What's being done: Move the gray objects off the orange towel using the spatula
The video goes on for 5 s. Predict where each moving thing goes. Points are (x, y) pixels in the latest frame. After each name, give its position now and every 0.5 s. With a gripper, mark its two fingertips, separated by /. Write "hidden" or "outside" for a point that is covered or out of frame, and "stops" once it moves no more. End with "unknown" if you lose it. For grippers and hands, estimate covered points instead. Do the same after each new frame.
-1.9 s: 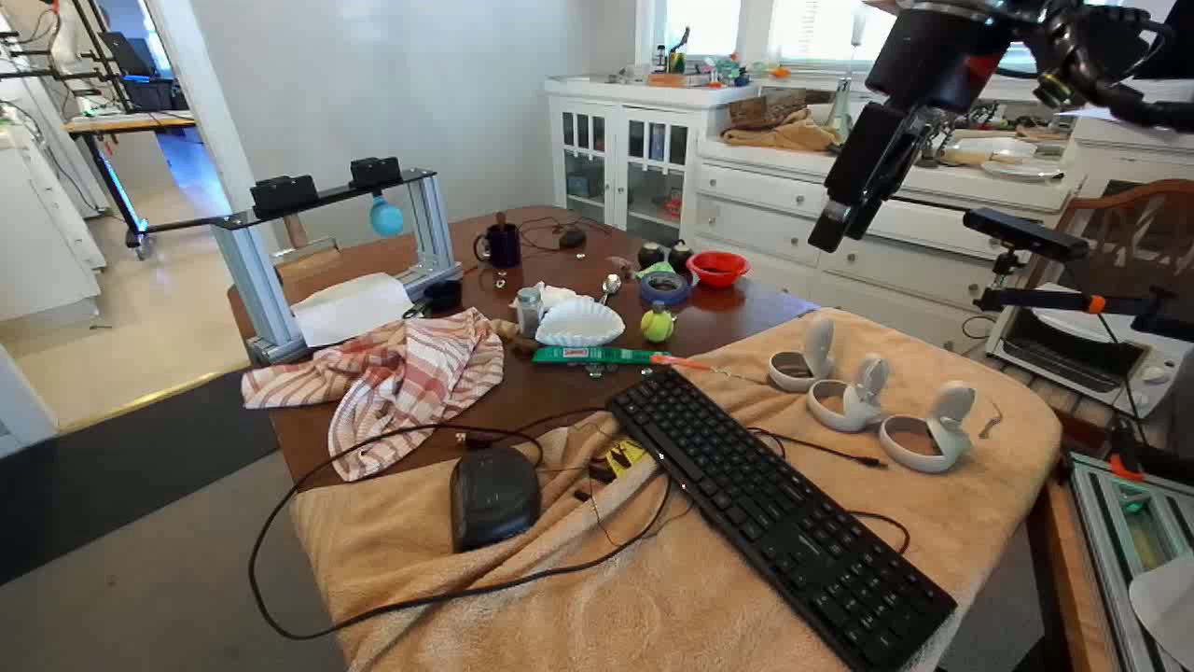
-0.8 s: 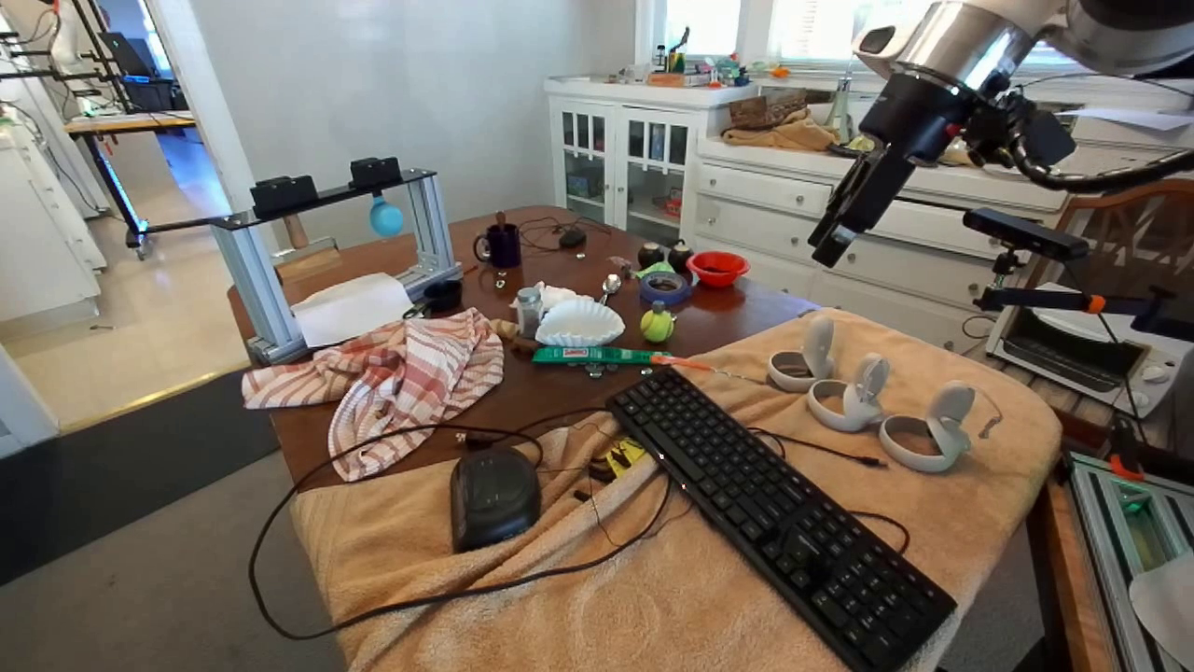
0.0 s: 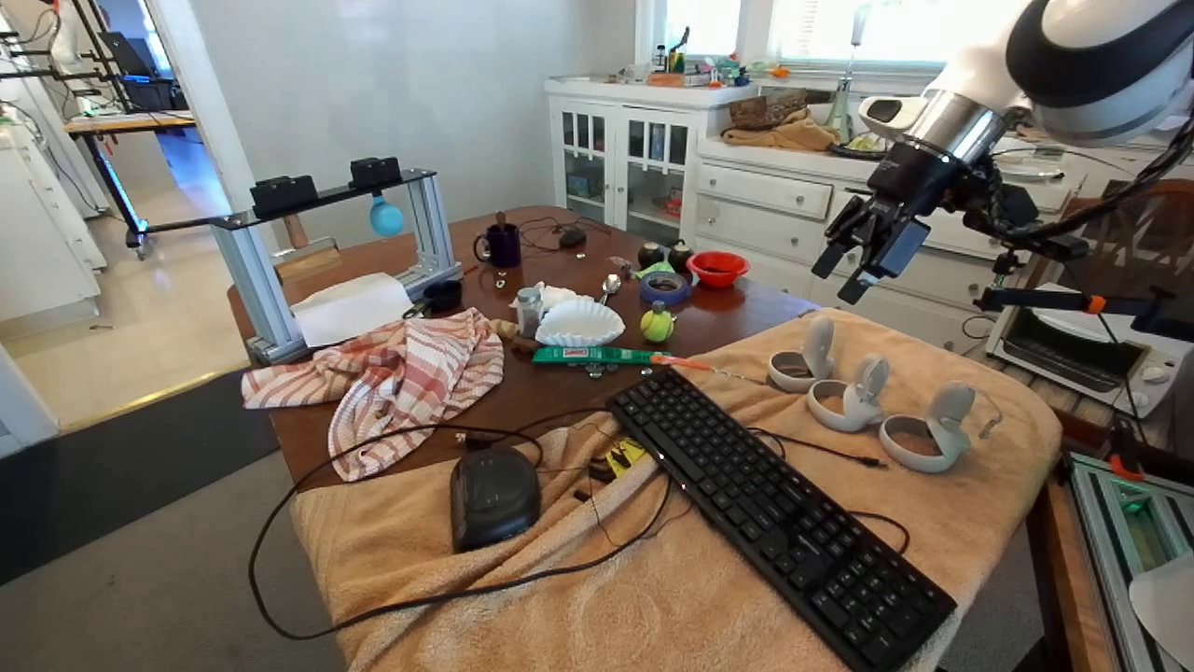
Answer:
gripper: (817, 278)/(844, 302) (807, 293)/(833, 318) (807, 287)/(832, 313) (795, 284)/(825, 311) (769, 297)/(798, 325) (750, 322)/(778, 351) (730, 332)/(753, 363) (729, 334)/(751, 364) (724, 338)/(747, 368) (715, 345)/(739, 375) (713, 347)/(734, 378)

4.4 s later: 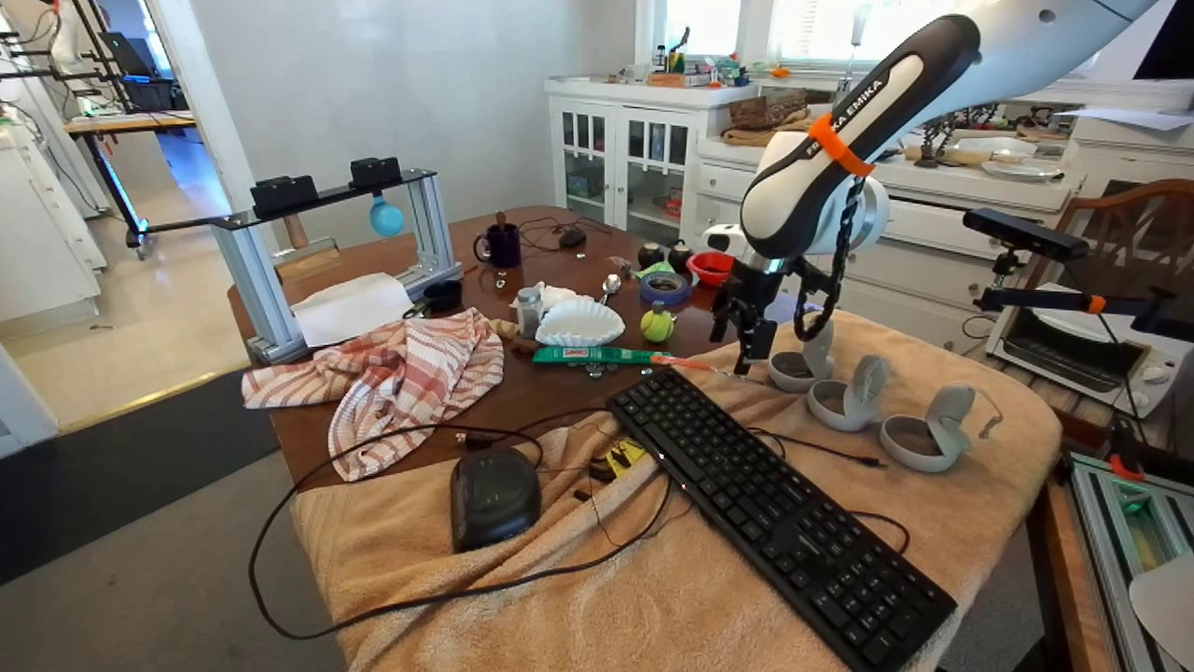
gripper: (715, 344)/(739, 374) (713, 346)/(735, 377) (713, 352)/(733, 383) (709, 357)/(727, 383) (709, 366)/(719, 382) (708, 369)/(718, 383) (710, 373)/(719, 385) (715, 378)/(717, 380) (715, 378)/(717, 381) (721, 380)/(723, 382) (728, 376)/(730, 379)

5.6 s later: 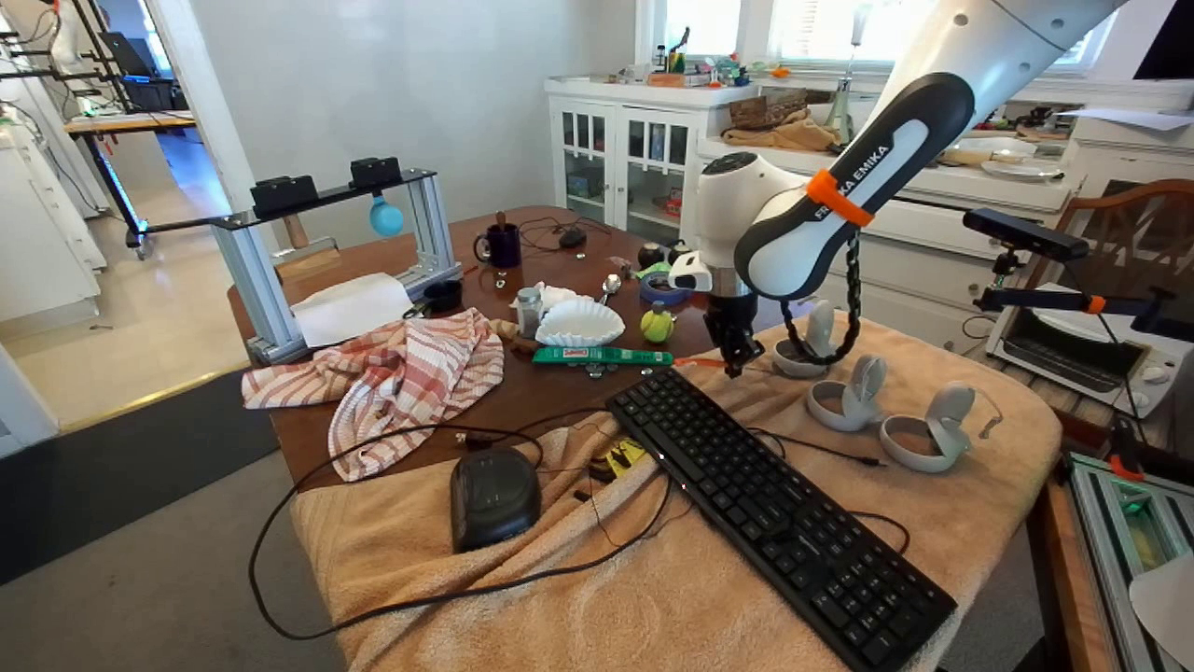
orange-handled metal spatula: (733, 368) (735, 367) (734, 362) (733, 355) (731, 343) (728, 328) (725, 318) (724, 316) (722, 320) (720, 324) (716, 331)
gray VR controller: (806, 345) (805, 341) (802, 337) (799, 329) (797, 317) (791, 302) (781, 290) (768, 286) (754, 288) (741, 291) (729, 298)
gripper: (731, 372)/(734, 374) (733, 370)/(736, 373) (732, 369)/(735, 371) (728, 361)/(731, 363) (726, 349)/(729, 351) (721, 333)/(724, 335) (716, 319)/(719, 321) (718, 322)/(722, 324) (711, 321)/(714, 323) (704, 325)/(708, 327) (702, 335)/(706, 337)

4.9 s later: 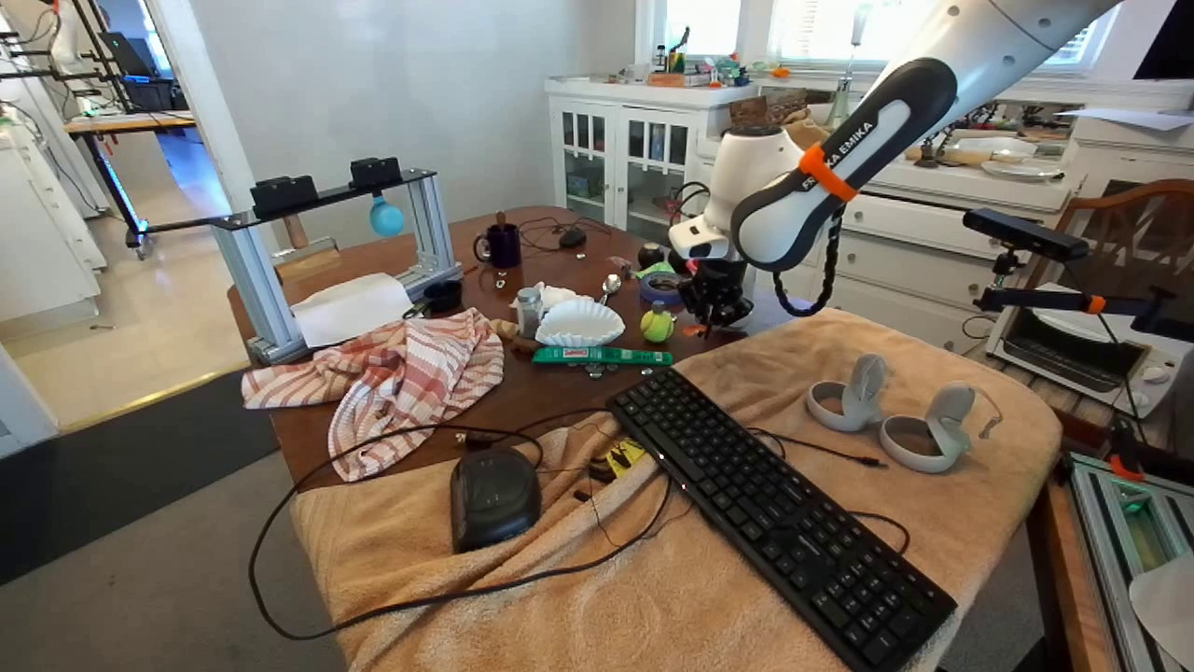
orange-handled metal spatula: (716, 330) (714, 333) (706, 333) (690, 325) (680, 312) (688, 310) (710, 321) (730, 329) (733, 334) (729, 336) (721, 340)
gripper: (702, 334)/(706, 336) (698, 340)/(702, 341) (687, 339)/(691, 341) (667, 333)/(671, 335) (664, 318)/(668, 320) (666, 313)/(669, 315) (693, 326)/(694, 328) (707, 325)/(708, 328) (712, 329)/(711, 332) (707, 327)/(706, 329) (691, 321)/(689, 324)

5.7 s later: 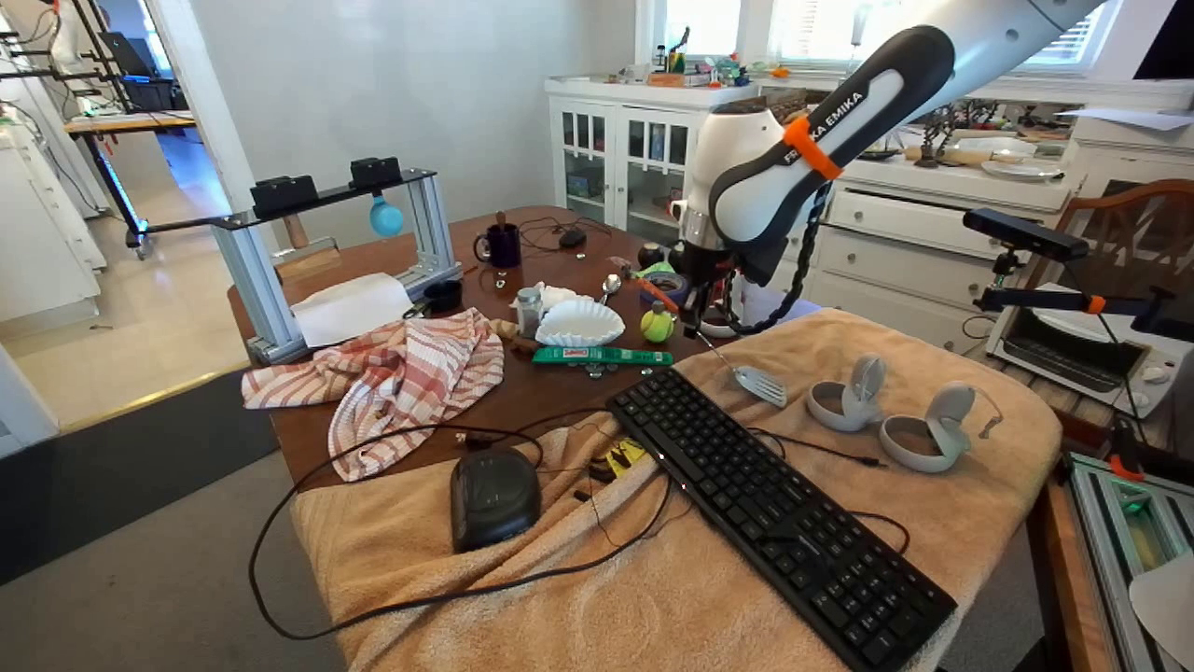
orange-handled metal spatula: (711, 345) (718, 350) (722, 355) (727, 356) (730, 349) (732, 346) (737, 347) stops
gripper: (692, 334)/(690, 336) (699, 343)/(698, 346) (703, 350)/(702, 352) (706, 350)/(705, 353) (709, 341)/(708, 343) (712, 339)/(711, 341) (719, 340)/(718, 342) (721, 333)/(720, 334) (720, 326)/(719, 327) (721, 330)/(720, 332) (723, 335)/(722, 337)

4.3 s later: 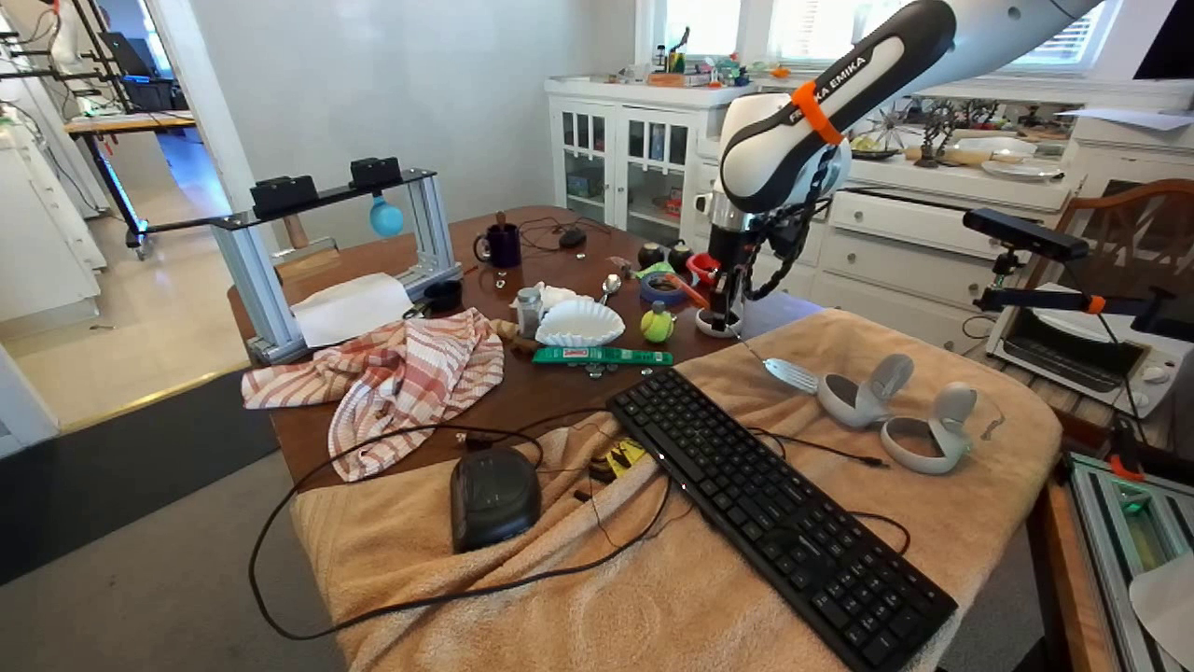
orange-handled metal spatula: (741, 336) (741, 339) (739, 342) (740, 350) (741, 355) (742, 359) (746, 367) (750, 374) (758, 378) (769, 384) (772, 381)
gripper: (720, 328)/(719, 329) (723, 334)/(722, 336) (720, 338)/(720, 340) (725, 348)/(725, 350) (733, 355)/(733, 357) (732, 359)/(732, 361) (737, 369)/(737, 371) (747, 378)/(747, 380) (756, 383)/(756, 386) stops

